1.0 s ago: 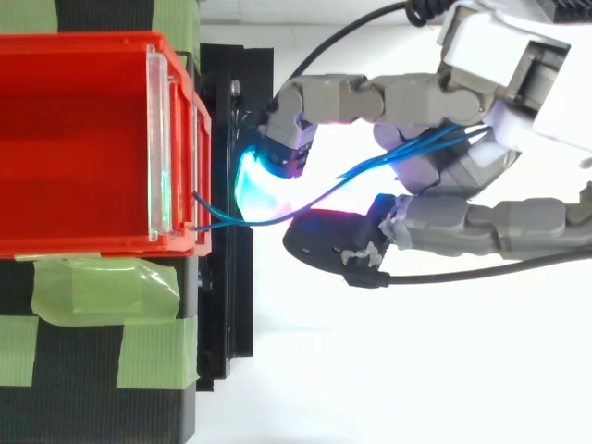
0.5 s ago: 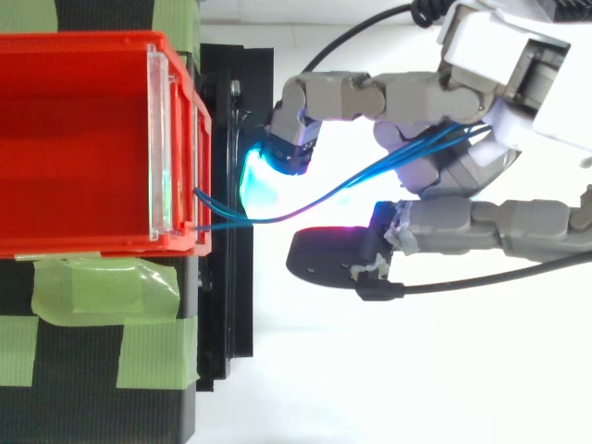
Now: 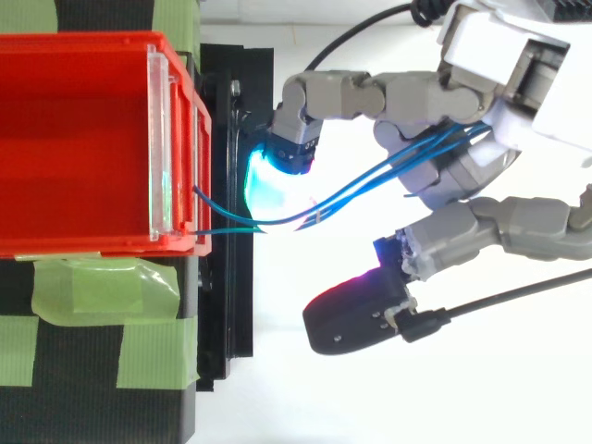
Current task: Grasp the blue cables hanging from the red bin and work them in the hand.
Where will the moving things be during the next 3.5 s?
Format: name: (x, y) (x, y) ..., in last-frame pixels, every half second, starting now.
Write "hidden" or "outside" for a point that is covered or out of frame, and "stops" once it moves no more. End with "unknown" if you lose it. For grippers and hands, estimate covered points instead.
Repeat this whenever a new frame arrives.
blue cables: (329, 205) (335, 228) (339, 241) (339, 243) (339, 245) (341, 248) (346, 248) (348, 248)
robot's hand: (321, 254) (331, 271) (336, 277) (334, 274) (330, 271) (329, 274) (343, 273) (345, 272)

